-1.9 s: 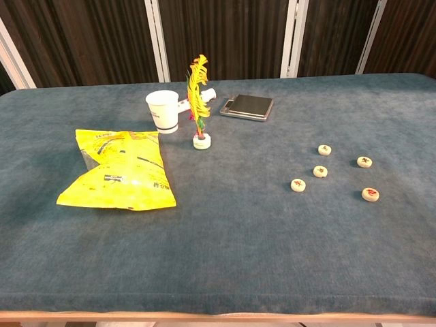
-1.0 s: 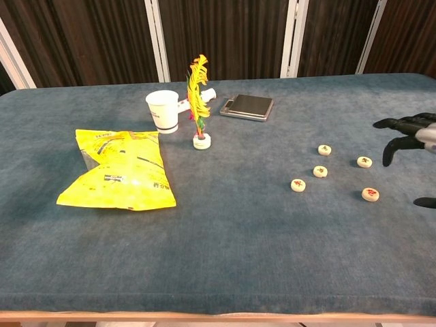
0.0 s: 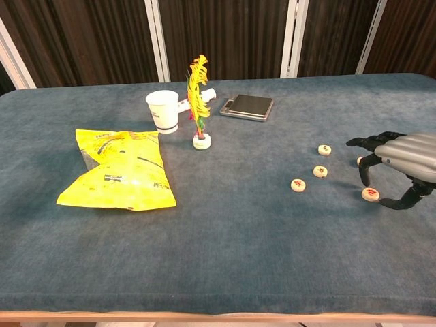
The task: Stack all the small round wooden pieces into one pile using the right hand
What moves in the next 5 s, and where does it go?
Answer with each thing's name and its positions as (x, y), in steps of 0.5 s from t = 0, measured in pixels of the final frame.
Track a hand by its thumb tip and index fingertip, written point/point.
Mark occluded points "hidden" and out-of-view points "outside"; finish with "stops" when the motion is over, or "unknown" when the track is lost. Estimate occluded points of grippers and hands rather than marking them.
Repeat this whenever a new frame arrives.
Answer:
round wooden piece with red character: (370, 195) (365, 191) (341, 175) (300, 171) (298, 177) stops
round wooden piece with black character: (320, 172) (320, 172) (320, 172) (320, 172) (320, 172) (320, 172) (320, 172) (320, 172) (319, 171) (312, 165) (300, 175)
right robot hand: (380, 202)/(367, 185) (370, 198)/(360, 185) (346, 182)/(336, 168) (304, 178)/(295, 164) (303, 183)/(294, 170) (309, 181)/(298, 167) (326, 173)/(313, 157) (326, 177)/(315, 164) (322, 177)/(314, 166) (315, 171)/(307, 159) (305, 182)/(295, 169)

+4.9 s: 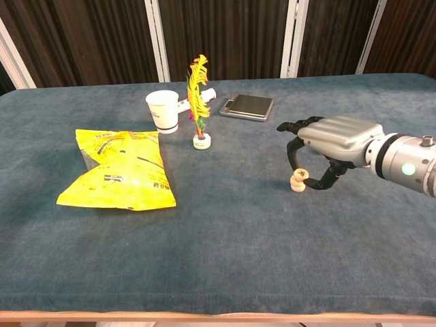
round wooden piece with black character: hidden hidden hidden (364, 162) hidden (364, 162) (364, 162) (364, 162) (362, 162) (347, 159) (318, 154)
right robot hand: (305, 181)/(296, 169) (306, 183)/(291, 167) (311, 183)/(290, 162) (318, 185)/(297, 162) (322, 190)/(304, 170) (350, 167)/(335, 151) (365, 162)/(353, 149) (369, 168)/(357, 156) (368, 168)/(359, 156) (352, 165)/(344, 153) (323, 162)/(314, 148)

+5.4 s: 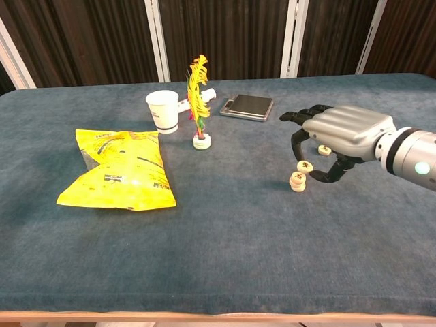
round wooden piece with black character: (305, 167) (302, 170) (299, 173) stops
round wooden piece with black character: (324, 150) hidden hidden (324, 150) (324, 150) (324, 150) (324, 150) (324, 152) (319, 153) (313, 152) (305, 150)
right robot hand: (311, 173)/(300, 161) (307, 176)/(298, 164) (305, 178)/(294, 165) (319, 162)/(304, 145) (327, 152)/(314, 136) (326, 154)/(316, 140) (329, 157)/(321, 145) (328, 158)/(321, 147) (323, 159)/(316, 147) (316, 158)/(310, 146) (308, 156)/(301, 144)

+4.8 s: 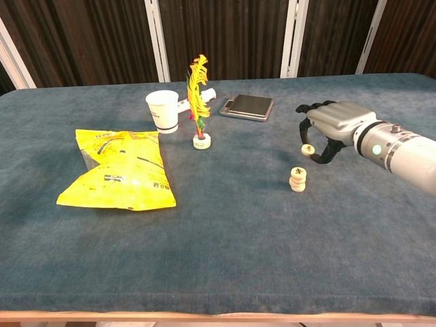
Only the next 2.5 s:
round wooden piece with black character: (308, 150) (299, 150) (303, 161) (300, 168) stops
right robot hand: (311, 156)/(305, 144) (304, 157)/(296, 144) (307, 168)/(299, 155) (305, 175)/(295, 161) (312, 169)/(293, 145) (327, 159)/(296, 118)

